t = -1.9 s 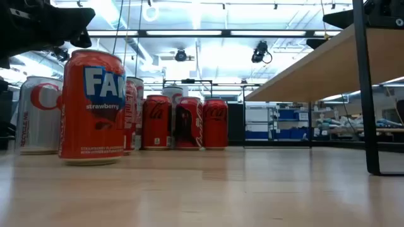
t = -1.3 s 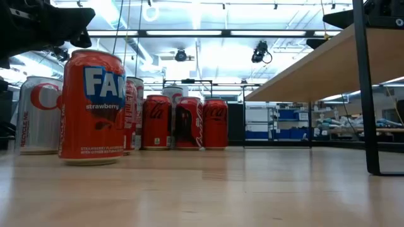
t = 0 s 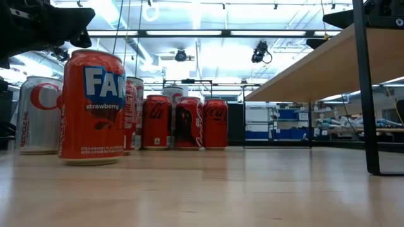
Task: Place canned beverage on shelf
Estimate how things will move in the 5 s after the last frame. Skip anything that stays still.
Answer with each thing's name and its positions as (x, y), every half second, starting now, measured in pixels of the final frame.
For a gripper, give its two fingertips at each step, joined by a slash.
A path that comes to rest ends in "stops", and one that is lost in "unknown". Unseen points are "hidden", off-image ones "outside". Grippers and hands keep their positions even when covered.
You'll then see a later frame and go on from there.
robot's left gripper: (93, 12)/(93, 12) (91, 3)/(91, 3) outside outside (99, 3)/(99, 3) outside (96, 4)/(96, 4) (96, 3)/(96, 3) (95, 1)/(95, 1) outside (108, 7)/(107, 4)
robot's right gripper: (321, 20)/(306, 43) (318, 22)/(306, 41) (316, 15)/(306, 43) (320, 4)/(309, 34) outside/(312, 28) (319, 3)/(310, 34) (313, 13)/(309, 41) (307, 20)/(303, 48) (306, 20)/(303, 48) (309, 12)/(308, 36) (267, 24)/(270, 39)

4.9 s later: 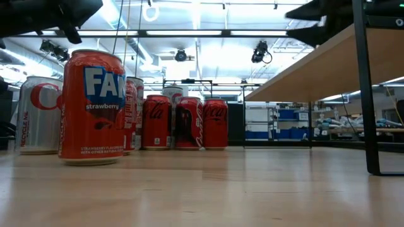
red Coca-Cola can with black lettering: (215, 124) (215, 124) (215, 124) (217, 116) (221, 94) (226, 73) (237, 65) (254, 67) (270, 68) stops
robot's left gripper: (104, 3)/(104, 2) (117, 16)/(116, 8) (119, 18)/(117, 10) (119, 20)/(118, 13) stops
robot's right gripper: (278, 20)/(280, 36) (230, 39)/(236, 46) (213, 77)/(218, 77) (209, 100)/(212, 99) (213, 118)/(214, 115) (222, 76)/(219, 77) (254, 49)/(251, 53) (267, 57)/(265, 62) (267, 61)/(266, 66) (261, 44)/(265, 51) (258, 48)/(271, 53)

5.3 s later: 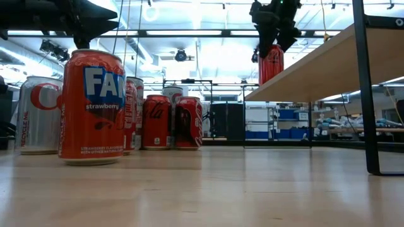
red Coca-Cola can with black lettering: (271, 68) (271, 68) (270, 68) (270, 68) (270, 69) (276, 64) (281, 59) (280, 61) stops
robot's right gripper: (262, 57)/(276, 61) (266, 57)/(270, 62) (270, 60)/(267, 63) (270, 59)/(267, 63) (264, 57)/(263, 61) (277, 54)/(270, 59) (288, 49)/(271, 52) (284, 55)/(272, 59) (276, 47)/(266, 51) (261, 37)/(272, 45) (266, 52)/(283, 58)

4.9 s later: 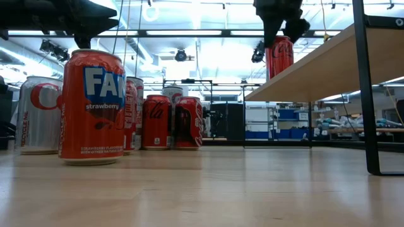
red Coca-Cola can with black lettering: (280, 62) (278, 62) (277, 61) (276, 64) (276, 64) (277, 65) (283, 66) (293, 63) (302, 68) (299, 71) (299, 71)
robot's right gripper: (267, 50)/(283, 56) (270, 51)/(282, 59) (278, 50)/(274, 58) (275, 53)/(272, 60) (277, 50)/(275, 56) (278, 52)/(276, 57) (289, 53)/(286, 57) (295, 49)/(294, 54) (305, 56)/(303, 61) (302, 61)/(301, 64) (299, 60)/(298, 63)

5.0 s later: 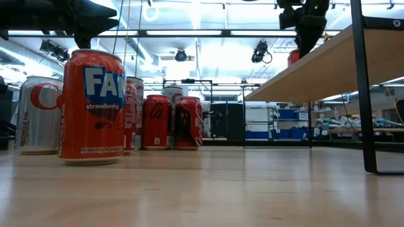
red Coca-Cola can with dark figure: (189, 124) (189, 124) (189, 124) (189, 124) (189, 124) (188, 124) (191, 122) (195, 116) (195, 106) (201, 114) (196, 117)
robot's right gripper: (299, 60)/(298, 63) (282, 55)/(283, 58) (255, 43)/(256, 46) (204, 67)/(208, 69) (182, 85)/(190, 87) (181, 98)/(191, 101) (181, 104)/(190, 106) (192, 82)/(188, 92) (200, 82)/(187, 90) (200, 85)/(189, 93) (188, 67)/(183, 76)

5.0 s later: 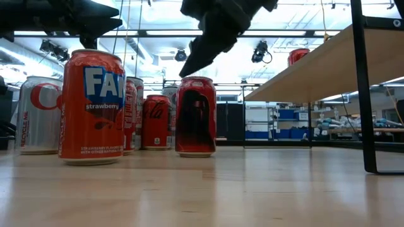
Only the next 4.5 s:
red Coca-Cola can with dark figure: (196, 117) (193, 118) (191, 120) (191, 120) (193, 120) (194, 119) (196, 119) (196, 119) (198, 108) (217, 66)
robot's right gripper: (188, 67)/(183, 76) (205, 88)/(199, 86) (194, 78)/(195, 78) (172, 89)/(188, 92) (181, 103)/(195, 106) (193, 101)/(187, 105) (194, 104)/(190, 106) (179, 98)/(192, 103) (189, 98)/(196, 101) (211, 38)/(212, 47)

